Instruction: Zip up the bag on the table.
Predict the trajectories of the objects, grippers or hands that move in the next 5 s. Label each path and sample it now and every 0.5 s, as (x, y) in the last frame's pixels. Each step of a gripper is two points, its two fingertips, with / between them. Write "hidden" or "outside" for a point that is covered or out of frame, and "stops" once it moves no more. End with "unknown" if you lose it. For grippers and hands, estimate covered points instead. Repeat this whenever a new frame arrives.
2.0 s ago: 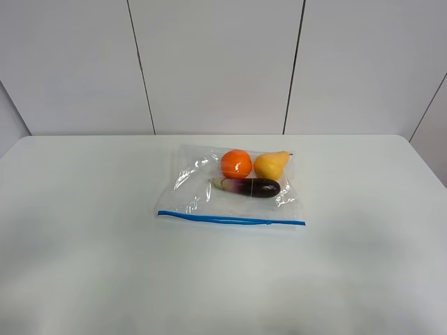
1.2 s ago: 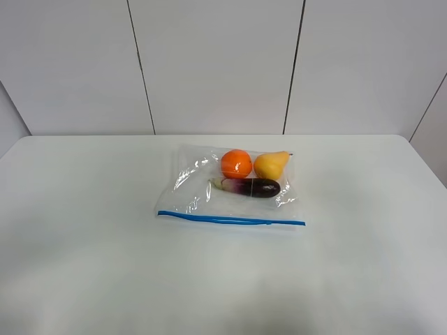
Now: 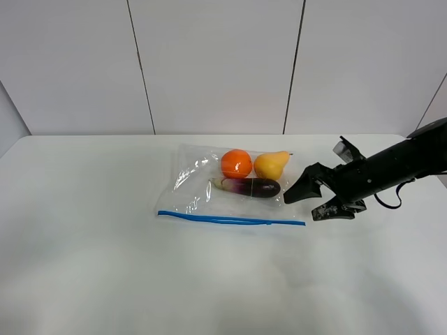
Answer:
right gripper: (284, 200)/(313, 216) (294, 201)/(316, 223) (279, 205)/(298, 228) (272, 206)/(292, 229) (272, 208)/(292, 229) (271, 207)/(291, 229) (269, 207)/(287, 231) (273, 214)/(284, 228) (277, 220)/(282, 226) (278, 216)/(282, 223) (279, 216)/(282, 221)

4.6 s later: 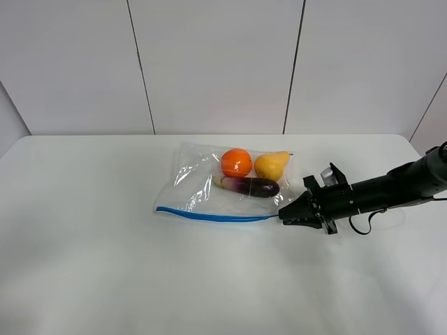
clear zip bag with blue zipper: (230, 184) (230, 184) (229, 184) (228, 184) (227, 178) (228, 170) (230, 166) stops
yellow pear: (271, 165) (271, 166) (272, 168) (272, 171) (273, 171) (275, 172) stops
left gripper: outside outside outside outside outside outside (0, 45)/(61, 112) (99, 78)/(139, 136) (217, 131)/(230, 186) (244, 150)/(251, 209) (260, 146)/(262, 202)
right gripper: (279, 215)/(282, 221) (280, 216)/(282, 220) (279, 216)/(281, 219) (278, 211)/(280, 215) (279, 200)/(280, 203) (279, 185)/(280, 188) (278, 179)/(279, 183) stops

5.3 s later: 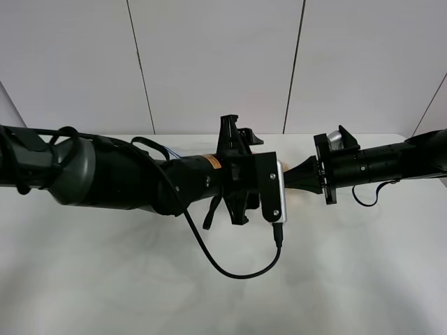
clear zip bag with blue zipper: (230, 166) (230, 166) (230, 166) (230, 166) (230, 166) (230, 166) (230, 166) (238, 163) (242, 161) (240, 162) (239, 164)
orange: hidden (244, 164) (244, 164) (244, 164) (244, 164) (244, 164) (244, 164) (252, 162) (256, 161) (254, 162) (252, 163)
yellow pear: (276, 174) (276, 174) (276, 174) (276, 174) (276, 174) (276, 174) (276, 174) (282, 175) stops
left gripper: (264, 142)/(264, 197) (262, 156)/(263, 205) (265, 156)/(265, 205) (266, 164)/(266, 196) (265, 177)/(265, 183) (264, 179)/(264, 182) (264, 179)/(264, 181) (241, 166)/(241, 169) (212, 152)/(212, 155) (184, 142)/(184, 145) (168, 138)/(170, 143)

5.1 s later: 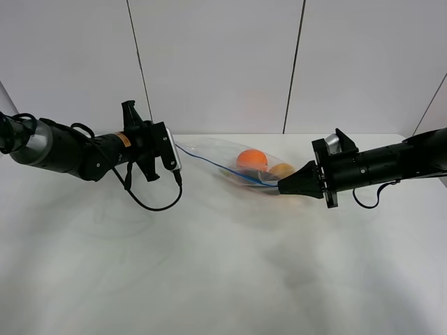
clear zip bag with blue zipper: (239, 165) (237, 166) (237, 166) (237, 166) (237, 166) (237, 167) (236, 167) (236, 168) (235, 179) (233, 191) (233, 198)
orange: (252, 163) (251, 164) (251, 164) (251, 164) (251, 164) (251, 164) (251, 165) (251, 165) (249, 169) (247, 173) (247, 175)
yellow pear: (282, 177) (282, 177) (282, 177) (282, 177) (282, 177) (282, 177) (282, 177) (282, 178) (282, 182) (283, 187) (283, 190)
purple eggplant: (254, 180) (252, 181) (252, 181) (252, 181) (252, 181) (252, 181) (252, 182) (252, 183) (251, 190) (249, 197) (249, 200)
left gripper: (167, 137)/(170, 144) (135, 128)/(141, 143) (128, 146)/(137, 157) (112, 164)/(135, 167) (72, 158)/(105, 160) outside outside outside outside outside outside
right gripper: (278, 186)/(279, 189) (278, 186)/(279, 189) (278, 186)/(279, 189) (278, 186)/(279, 189) (278, 186)/(279, 189) (277, 184)/(280, 191) (276, 181)/(281, 194) (275, 179)/(283, 196) (301, 177)/(322, 189) (331, 174)/(366, 179) (360, 188)/(403, 190)

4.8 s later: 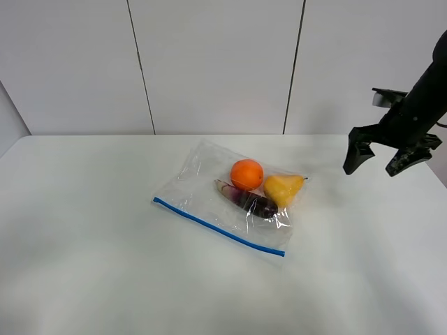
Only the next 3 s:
right gripper: (346, 173)/(389, 174) (374, 205)/(418, 208) (402, 237)/(446, 241) outside outside outside outside

